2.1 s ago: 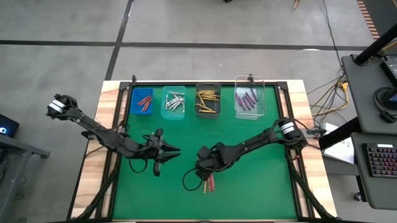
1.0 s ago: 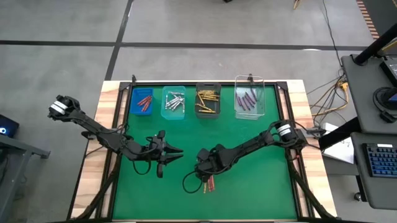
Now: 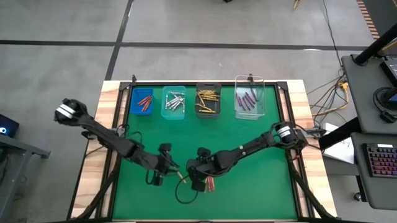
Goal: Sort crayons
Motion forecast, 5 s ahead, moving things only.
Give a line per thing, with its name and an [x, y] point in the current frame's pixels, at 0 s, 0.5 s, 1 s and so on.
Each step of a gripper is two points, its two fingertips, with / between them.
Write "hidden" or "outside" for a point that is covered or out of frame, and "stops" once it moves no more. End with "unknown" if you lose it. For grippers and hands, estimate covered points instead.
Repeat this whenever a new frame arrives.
yellow crayon: [181, 177] [182, 174] [184, 172] [186, 168] [190, 154] [194, 126] [193, 118] [193, 116] [197, 114] [199, 109] [200, 103]
robot's left gripper: [179, 168]/[178, 171] [177, 175]/[175, 181] [176, 174]/[175, 175] [182, 169]/[182, 170] [188, 155]/[188, 155] [192, 127]/[192, 127] [192, 122]/[192, 122] [192, 116]/[192, 116] [195, 116]/[195, 116] stops
robot's right gripper: [192, 173]/[193, 168] [196, 175]/[197, 171] [196, 176]/[196, 171] [200, 174]/[200, 169] [197, 160]/[197, 155] [197, 135]/[197, 130] [195, 125]/[196, 120] [196, 119]/[197, 115] [196, 115]/[197, 110] stops

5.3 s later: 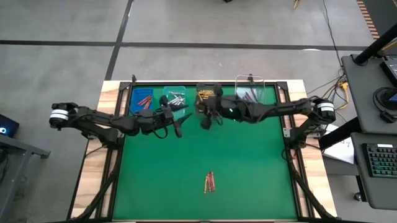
robot's left gripper: [189, 107]/[192, 113] [178, 103]/[182, 109] [177, 105]/[181, 110] [178, 106]/[182, 112] [178, 107]/[182, 112] [182, 112]/[185, 118] [188, 131]/[190, 136] [194, 162]/[195, 168] [202, 180]/[204, 185] [203, 184]/[206, 189] [202, 182]/[207, 189]
robot's right gripper: [194, 104]/[194, 104] [205, 88]/[205, 88] [206, 85]/[207, 84] [205, 86]/[208, 83] [207, 90]/[210, 87] [214, 127]/[215, 123] [228, 157]/[228, 154] [238, 179]/[238, 176] [237, 191]/[237, 187] [237, 193]/[237, 190] [237, 194]/[237, 191]

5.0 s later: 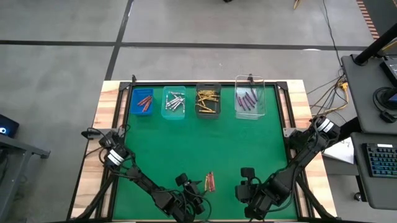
yellow crayon: [205, 185] [205, 185] [203, 183] [203, 180] [198, 174] [188, 158] [183, 142] [186, 132] [187, 132] [194, 133] [197, 123]
orange crayon: [213, 181] [213, 181] [213, 181] [215, 181] [220, 180] [225, 180] hidden [231, 179] stops
robot's left gripper: [202, 182]/[207, 189] [203, 182]/[208, 190] [201, 181]/[205, 187] [200, 182]/[202, 184] [197, 179]/[197, 179] [188, 162]/[188, 162] [174, 143]/[174, 143] [183, 133]/[183, 133] [185, 133]/[185, 133] [192, 134]/[192, 134] [192, 129]/[193, 133]
robot's right gripper: [237, 194]/[237, 191] [237, 194]/[237, 191] [237, 194]/[237, 191] [236, 194]/[236, 191] [236, 193]/[235, 190] [231, 191]/[231, 188] [222, 181]/[221, 178] [205, 151]/[204, 148] [194, 135]/[194, 132] [194, 135]/[194, 127] [193, 131]/[193, 130]

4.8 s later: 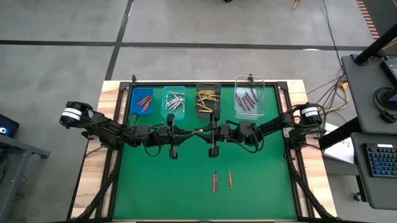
yellow crayon: [195, 132] [200, 111] [201, 99] [202, 99] [203, 101] stops
robot's left gripper: [193, 132]/[193, 133] [190, 124]/[192, 131] [180, 115]/[184, 120] [180, 115]/[184, 120] [180, 115]/[184, 120] [181, 117]/[184, 122] [183, 121]/[186, 126] [184, 122]/[186, 128] [184, 120]/[187, 126] [187, 117]/[190, 124] [189, 115]/[193, 121]
robot's right gripper: [194, 132]/[194, 130] [192, 123]/[192, 122] [200, 101]/[200, 100] [208, 97]/[208, 96] [207, 97]/[210, 93] [205, 98]/[207, 94] [211, 122]/[211, 118] [222, 156]/[222, 152] [230, 170]/[232, 167] [232, 178]/[236, 174] [229, 181]/[234, 178]

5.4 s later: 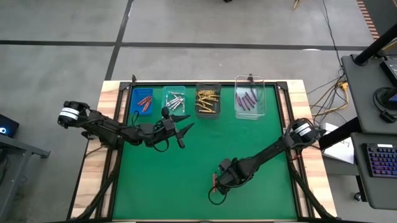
orange crayon: hidden hidden hidden [210, 151] [205, 147] [203, 142] [203, 142] [203, 142] [183, 129] [163, 116] [147, 105]
robot's left gripper: [191, 116]/[194, 122] [193, 120]/[196, 126] [198, 135]/[197, 142] [197, 136]/[196, 143] [197, 138]/[195, 146] [200, 136]/[199, 144] [208, 138]/[207, 145] [207, 140]/[207, 140] [202, 130]/[202, 130] [171, 96]/[171, 96] [150, 89]/[150, 89]
robot's right gripper: [229, 181]/[232, 178] [229, 179]/[229, 179] [224, 164]/[224, 164] [207, 154]/[207, 154] [202, 147]/[202, 147] [200, 143]/[200, 143] [200, 143]/[200, 143] [200, 144]/[200, 143] [202, 140]/[203, 135] [206, 133]/[207, 130] [206, 133]/[207, 130]

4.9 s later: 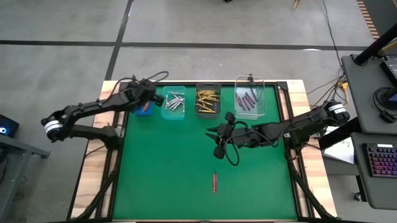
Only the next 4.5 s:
robot's left gripper: [152, 90]/[152, 90] [146, 91]/[146, 91] [144, 91]/[146, 92] [144, 92]/[146, 93] [162, 99]/[164, 101] [174, 115]/[175, 117] [175, 118]/[176, 121] stops
robot's right gripper: [206, 133]/[207, 130] [206, 133]/[207, 130] [206, 133]/[208, 129] [207, 133]/[208, 130] [205, 145]/[205, 142] [205, 165]/[206, 163] [214, 180]/[215, 179] [215, 174]/[216, 173] stops

